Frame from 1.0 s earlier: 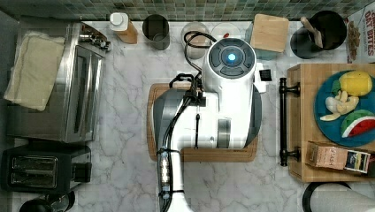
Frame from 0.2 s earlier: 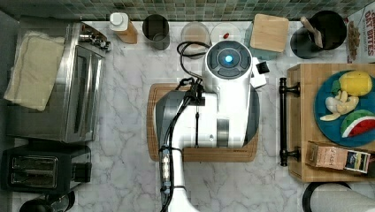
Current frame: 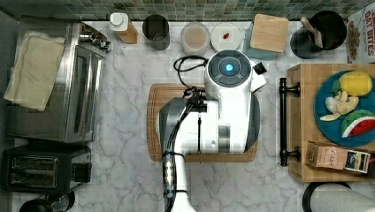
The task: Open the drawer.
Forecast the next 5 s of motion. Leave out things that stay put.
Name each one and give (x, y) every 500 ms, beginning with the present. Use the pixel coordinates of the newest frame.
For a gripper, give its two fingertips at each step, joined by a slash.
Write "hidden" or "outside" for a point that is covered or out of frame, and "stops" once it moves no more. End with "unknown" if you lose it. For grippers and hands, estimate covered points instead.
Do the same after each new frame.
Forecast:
wooden drawer with black handle: (320, 122) (320, 122) (320, 122) (320, 122) (320, 122) (320, 122) (320, 122) (320, 122) (320, 122) (319, 122) (308, 122)
gripper: (239, 110)/(210, 102) (254, 117)/(225, 115) (267, 119)/(238, 117) (281, 123)/(253, 124) (296, 128)/(268, 129) (296, 125)/(269, 126) (291, 124)/(266, 125) (292, 121)/(266, 121) (289, 123)/(265, 122) (289, 124)/(264, 123) (284, 126)/(259, 123)

